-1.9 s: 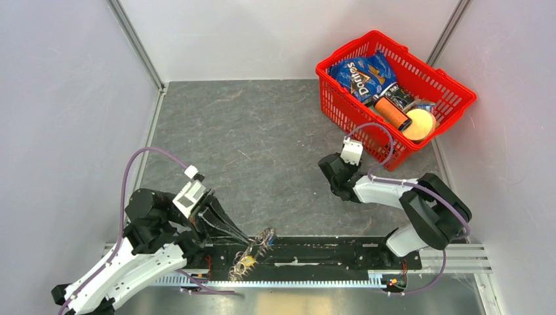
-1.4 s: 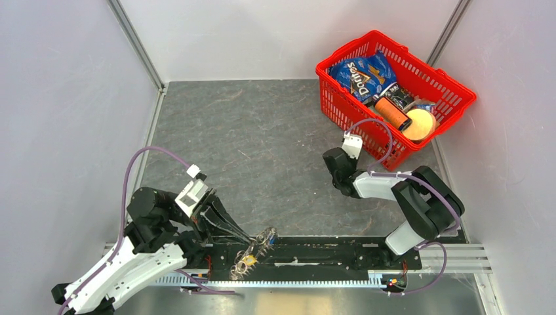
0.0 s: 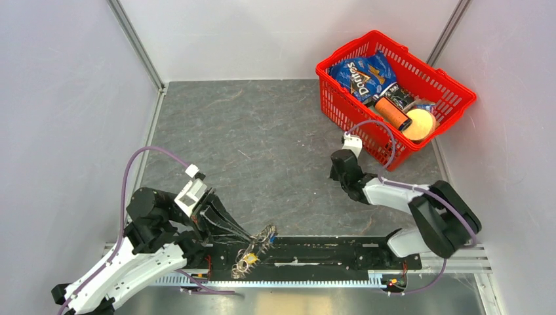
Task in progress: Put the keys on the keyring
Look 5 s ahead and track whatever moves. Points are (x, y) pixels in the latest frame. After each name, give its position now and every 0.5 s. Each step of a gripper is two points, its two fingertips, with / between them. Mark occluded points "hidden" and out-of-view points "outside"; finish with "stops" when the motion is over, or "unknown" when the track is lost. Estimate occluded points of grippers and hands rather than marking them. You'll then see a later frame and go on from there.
black-headed key: hidden (322, 189) (312, 209) (310, 215) (310, 215) (310, 215) (310, 215) (310, 215) (310, 215) hidden hidden
robot's right gripper: (337, 167)/(337, 167) (324, 178)/(324, 178) (315, 212)/(315, 212) (306, 199)/(326, 190) (305, 206)/(320, 201) (316, 221)/(322, 219) (316, 223)/(321, 222) (311, 216)/(316, 214) (313, 219)/(318, 218) stops

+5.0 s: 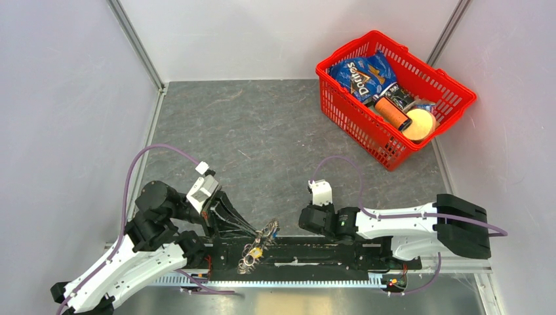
robot's right gripper: (316, 218)/(318, 217) (315, 217)/(315, 217) (317, 204)/(317, 204) (305, 204)/(312, 201) (308, 202)/(318, 199) (315, 206)/(321, 205) (318, 200)/(325, 200) (314, 197)/(320, 198) (314, 202)/(318, 203) (316, 202)/(316, 202) (315, 197)/(315, 197)

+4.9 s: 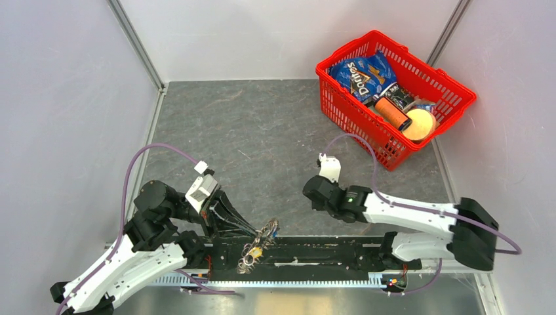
large metal keyring disc with tags: (258, 246) (256, 248) (252, 253) (252, 256) (258, 250) (262, 247) stops
black-headed key: hidden (297, 211) (293, 216) (286, 223) (280, 224) (280, 224) (280, 222) (280, 220) (284, 216) (285, 220) (278, 220)
robot's left gripper: (258, 233)/(258, 233) (258, 233)/(258, 233) (249, 243)/(249, 243) (249, 243)/(249, 243) (259, 235)/(259, 235) (264, 228)/(264, 228) stops
robot's right gripper: (316, 197)/(316, 197) (304, 205)/(304, 205) (293, 215)/(293, 215) (285, 221)/(285, 221) (279, 220)/(279, 220) (280, 220)/(280, 220) (280, 221)/(280, 221) (279, 220)/(279, 220) (282, 211)/(282, 211) (287, 219)/(287, 219) (277, 218)/(277, 218)

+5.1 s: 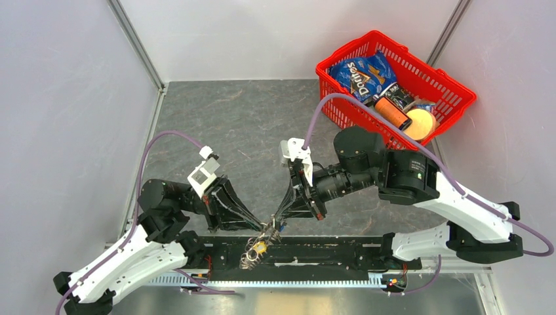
black-headed key: (276, 219) (275, 224) (275, 227) (275, 229) (275, 230) (274, 231) (273, 233) stops
robot's right gripper: (275, 217)/(275, 217) (274, 219)/(274, 219) (271, 220)/(271, 220) (271, 222)/(271, 222) (271, 222)/(271, 222) (271, 221)/(271, 221) (270, 224)/(270, 224) (267, 225)/(267, 225) (267, 223)/(267, 223) (267, 221)/(267, 221) (269, 226)/(269, 226)

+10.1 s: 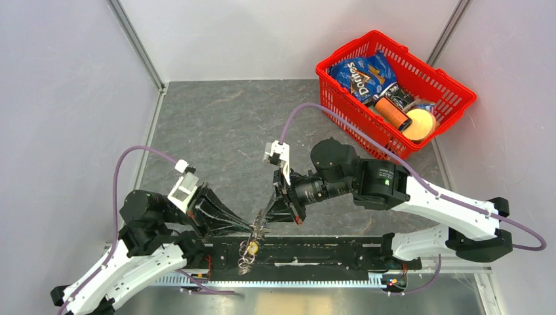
large metal keyring disc with tags: (253, 243) (257, 243) (279, 243) (289, 239) (289, 238) (289, 238) (288, 238) (285, 235) (289, 225) (289, 204) (293, 192)
robot's left gripper: (252, 227)/(252, 227) (254, 224)/(254, 224) (255, 218)/(254, 220) (257, 215)/(257, 216) (260, 213)/(260, 215) (260, 214)/(260, 216) (259, 215)/(259, 217) (254, 219)/(254, 221) stops
robot's right gripper: (261, 220)/(261, 220) (262, 218)/(262, 218) (266, 211)/(266, 211) (285, 214)/(287, 209) (303, 221)/(318, 212) (303, 228)/(322, 225) (298, 239)/(316, 240) (296, 239)/(298, 239) (302, 225)/(302, 225) (301, 197)/(301, 197) (313, 188)/(313, 188)

